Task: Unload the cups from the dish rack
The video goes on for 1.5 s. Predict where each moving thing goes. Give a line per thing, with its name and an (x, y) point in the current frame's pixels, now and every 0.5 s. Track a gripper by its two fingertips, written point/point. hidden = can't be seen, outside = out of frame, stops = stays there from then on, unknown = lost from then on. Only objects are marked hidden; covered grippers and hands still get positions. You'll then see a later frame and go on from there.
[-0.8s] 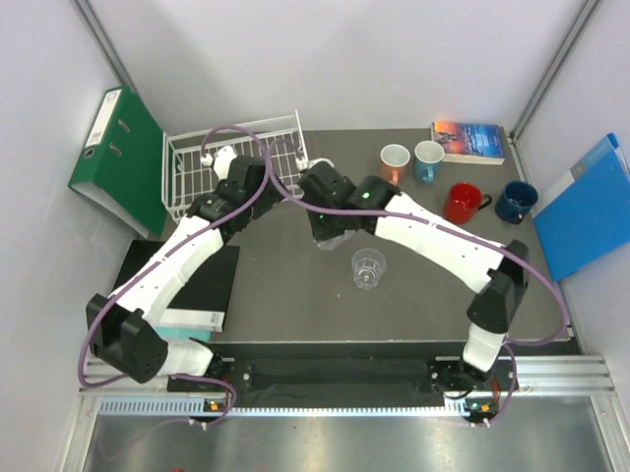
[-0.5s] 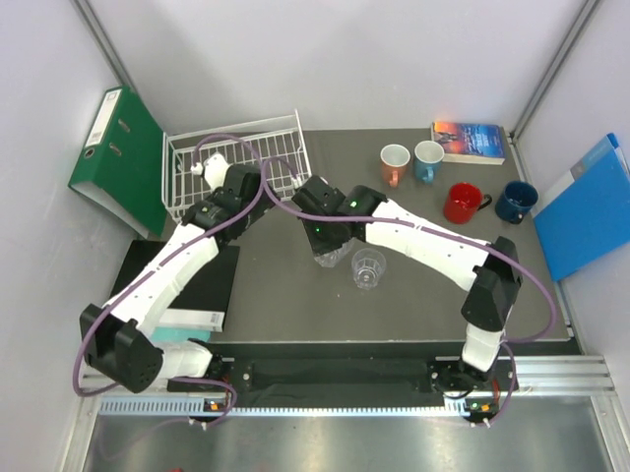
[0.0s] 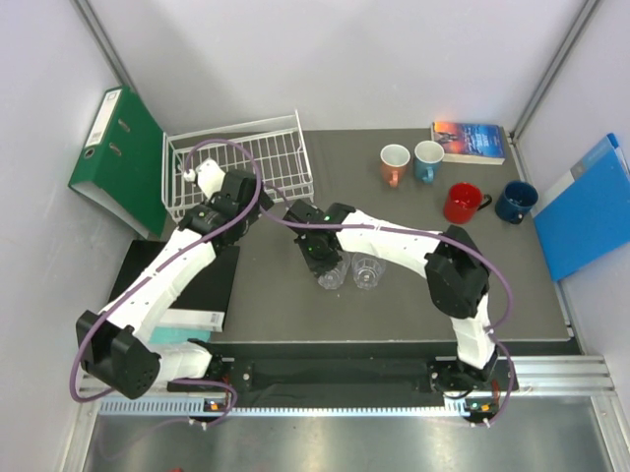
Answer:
robot's right gripper: (318, 275)/(321, 274) (317, 281)/(324, 278) (305, 263)/(320, 256) (356, 178)/(379, 174)

